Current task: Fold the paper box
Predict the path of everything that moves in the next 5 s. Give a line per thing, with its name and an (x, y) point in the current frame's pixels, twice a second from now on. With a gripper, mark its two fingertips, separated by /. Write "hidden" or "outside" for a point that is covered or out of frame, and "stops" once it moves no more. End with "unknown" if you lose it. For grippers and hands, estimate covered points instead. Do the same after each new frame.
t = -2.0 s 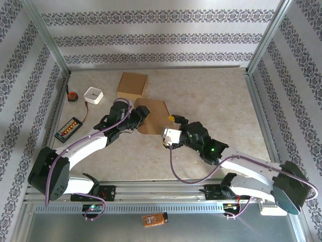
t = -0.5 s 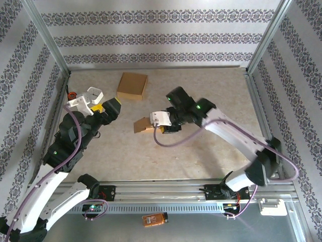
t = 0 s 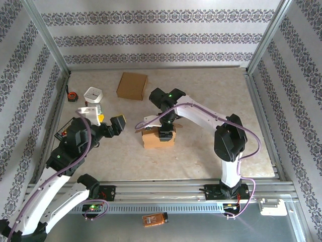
robot's left gripper: (105, 116)/(123, 116) (124, 122)/(139, 133) (125, 123)/(139, 134) (126, 123)/(140, 132) (129, 124)/(138, 129) (134, 126)/(139, 130) (139, 124)/(140, 124) stops
robot's right gripper: (162, 139)/(160, 128) (166, 133)/(170, 119) (177, 129)/(182, 124) (177, 128)/(179, 127) (178, 126)/(179, 125) (177, 126)/(178, 125) (175, 123)/(176, 122) (174, 123)/(175, 123) (172, 124)/(173, 124) stops

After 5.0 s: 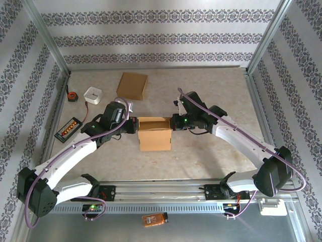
brown cardboard box: (154, 134) (155, 134) (156, 145) (155, 130) (157, 125) (158, 128) (160, 129) stops
robot's left gripper: (139, 123)/(139, 123) (140, 122)/(140, 122) (140, 131)/(140, 131) (140, 117)/(140, 117) (143, 117)/(143, 117) (143, 122)/(147, 123) (141, 124)/(150, 126) (136, 121)/(146, 120) (140, 126)/(149, 121) (143, 125)/(147, 123) (142, 123)/(147, 119)
robot's right gripper: (170, 125)/(171, 125) (171, 125)/(171, 125) (171, 132)/(172, 132) (170, 120)/(171, 120) (172, 116)/(172, 116) (172, 120)/(174, 119) (170, 120)/(178, 116) (176, 112)/(185, 110) (174, 117)/(180, 117) (177, 125)/(181, 126) (175, 113)/(183, 114)

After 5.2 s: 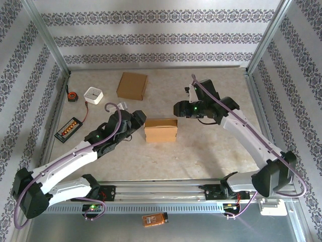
brown cardboard box: (161, 130) (162, 131) (162, 132) (163, 133) (162, 133) (160, 132) (159, 131) (159, 131) (158, 131) (160, 133) (163, 137)
robot's left gripper: (139, 118)/(144, 114) (143, 122)/(145, 120) (140, 127)/(144, 124) (146, 125)/(150, 122) (146, 128)/(148, 127) (141, 130)/(145, 127) (141, 131)/(146, 127) (144, 134)/(145, 133) (136, 135)/(143, 130) (144, 136)/(146, 134) (147, 153)/(152, 150)
robot's right gripper: (175, 111)/(183, 112) (175, 119)/(180, 119) (175, 119)/(182, 119) (176, 118)/(181, 118) (176, 126)/(179, 126) (177, 119)/(184, 119) (174, 117)/(184, 117) (173, 123)/(178, 123) (171, 114)/(178, 113) (169, 121)/(173, 121) (183, 143)/(188, 143)

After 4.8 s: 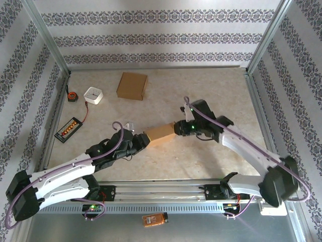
brown cardboard box: (162, 134) (164, 141) (165, 143) (165, 142) (168, 129) (172, 108) (176, 89) (176, 85) (174, 86) (173, 89) (173, 89)
robot's left gripper: (146, 142)/(149, 139) (146, 157)/(155, 153) (133, 161)/(148, 155) (149, 158)/(159, 154) (156, 147)/(164, 144) (164, 120)/(171, 116) (163, 98)/(169, 94) (162, 96)/(172, 91) (161, 95)/(174, 89) (152, 88)/(166, 82) (133, 107)/(152, 111)
robot's right gripper: (175, 129)/(179, 128) (185, 151)/(194, 150) (179, 147)/(193, 148) (171, 150)/(180, 151) (178, 140)/(185, 142) (183, 114)/(190, 116) (182, 91)/(188, 95) (178, 87)/(188, 92) (175, 80)/(188, 85) (183, 71)/(198, 74) (202, 99)/(220, 101)

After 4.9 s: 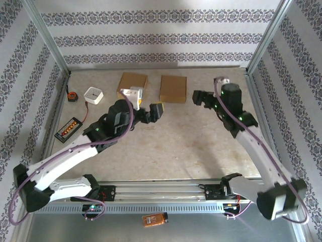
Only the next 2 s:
robot's left gripper: (142, 100)/(160, 103) (103, 124)/(124, 127) (85, 130)/(106, 129) (88, 130)/(106, 129) (96, 115)/(113, 115)
robot's right gripper: (196, 92)/(214, 93) (216, 116)/(234, 121) (209, 111)/(226, 111) stops

